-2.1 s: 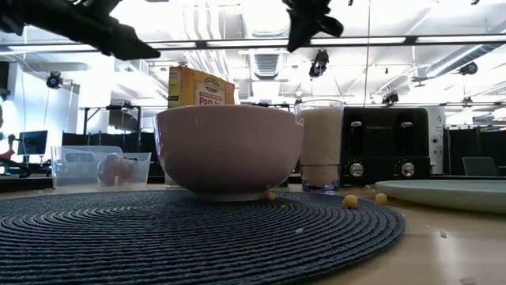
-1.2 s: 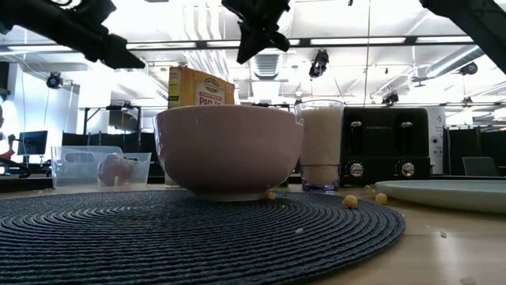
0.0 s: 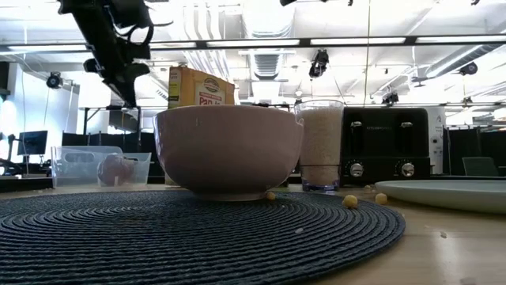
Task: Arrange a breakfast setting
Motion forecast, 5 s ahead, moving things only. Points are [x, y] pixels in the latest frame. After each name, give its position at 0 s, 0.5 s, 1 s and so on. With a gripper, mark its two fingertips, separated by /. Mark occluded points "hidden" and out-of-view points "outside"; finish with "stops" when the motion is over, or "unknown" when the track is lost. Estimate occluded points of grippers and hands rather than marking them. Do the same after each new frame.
slice of toast: hidden hidden hidden hidden hidden hidden hidden hidden [379, 99] [383, 51] [405, 55]
robot's right gripper: [288, 6]/[288, 6] [358, 68]/[358, 68] [372, 106]/[377, 105] [377, 117]/[383, 115] [375, 120]/[381, 118] [373, 119]/[376, 118] [374, 124]/[377, 123] [370, 111]/[370, 111] [373, 85]/[373, 85] [346, 56]/[346, 56] [390, 39]/[390, 39]

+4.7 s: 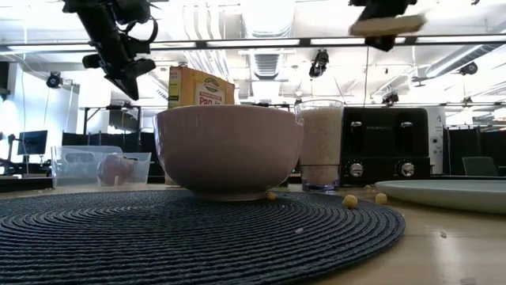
slice of toast: [387, 26] [417, 75] [448, 123] [466, 156] [466, 177] [465, 188] stops
robot's left gripper: [134, 99]/[135, 99] [133, 103]/[133, 103] [134, 103]/[134, 103] [134, 103]/[134, 103] [134, 103]/[134, 103] [136, 102]/[136, 103] [127, 109]/[127, 109] [126, 111]/[130, 111] [123, 127]/[134, 130] [107, 136]/[126, 145] [105, 125]/[118, 134]
robot's right gripper: [361, 24]/[361, 24] [408, 63]/[408, 63] [410, 106]/[410, 106] [419, 136]/[419, 136] [416, 136]/[414, 140] [374, 103]/[372, 108] [332, 28]/[330, 34] [330, 13]/[328, 17] [336, 21]/[333, 26] stops

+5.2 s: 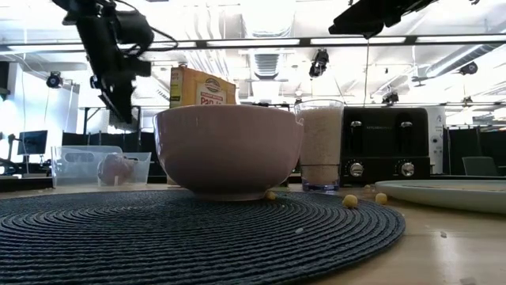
red apple: [115, 170] [115, 170] [115, 170] [116, 170] [117, 170] [116, 170] [115, 162] [124, 119] [146, 59] hidden [309, 0]
robot's left gripper: [120, 122]/[126, 124] [105, 131]/[122, 134] [104, 144]/[124, 145] [105, 157]/[126, 158] [106, 163]/[128, 163] [100, 166]/[126, 167] [103, 161]/[124, 162] [111, 118]/[131, 119] [153, 45]/[166, 33] outside outside
robot's right gripper: [339, 20]/[334, 27] [340, 21]/[334, 27] [343, 28]/[337, 34] [343, 30]/[337, 35] [343, 30]/[337, 35] [343, 31]/[337, 36] [343, 31]/[337, 36] [343, 31]/[337, 36] [359, 10]/[350, 20] outside outside

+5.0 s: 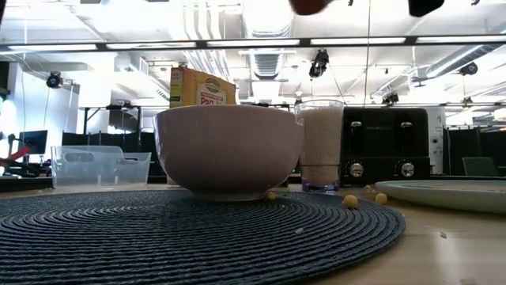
red apple: [309, 0] [452, 3] [462, 57] [471, 111] [480, 156] [483, 162] stops
robot's left gripper: outside outside [432, 37]/[498, 17] [456, 98]/outside [447, 120]/outside [437, 119]/outside [419, 69]/[467, 85] [351, 63]/[363, 81] [283, 52]/[284, 63] [223, 37]/[226, 38] [187, 24]/[192, 12]
robot's right gripper: outside outside outside outside outside outside outside outside/[410, 3] outside [344, 12]/[345, 16] [318, 34]/[319, 37]

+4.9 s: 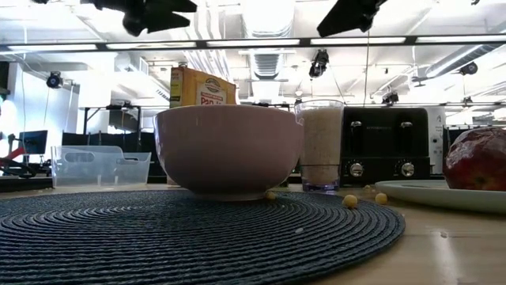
iridescent metal spoon: hidden hidden hidden hidden hidden hidden hidden [263, 92] [228, 58] [184, 57] [153, 71]
robot's left gripper: [190, 24]/[197, 12] [172, 42]/[174, 30] [165, 39]/[165, 21] [168, 45]/[169, 30] [168, 45]/[170, 30] [168, 46]/[170, 30] [168, 46]/[170, 30] [168, 46]/[170, 31] [169, 23]/[173, 8] [160, 5]/outside outside
robot's right gripper: [322, 30]/[323, 34] [298, 54]/[298, 55] [296, 95]/[294, 95] [299, 117]/[296, 116] [294, 116]/[292, 116] [293, 118]/[293, 118] [291, 102]/[291, 102] [286, 62]/[286, 62] [261, 10]/[261, 10] [222, 12]/[222, 12] [184, 32]/[184, 32]

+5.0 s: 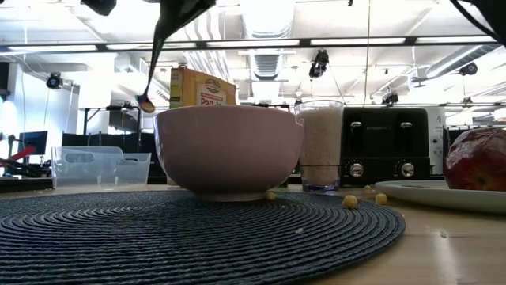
iridescent metal spoon: [153, 71] [116, 89] [99, 115] [91, 136] [88, 167] [89, 196] [89, 196] [89, 196] [90, 194] [91, 191] [92, 189]
robot's left gripper: outside outside outside outside outside outside outside [158, 1]/outside [82, 118]/[67, 112] [63, 173]/[62, 173] [84, 190]/[84, 190]
robot's right gripper: [184, 32]/[184, 32] [155, 42]/[155, 42] [147, 51]/[147, 51] [139, 68]/[139, 68] [135, 83]/[140, 82] [164, 73]/[169, 71] [268, 19]/[268, 19] outside outside outside outside

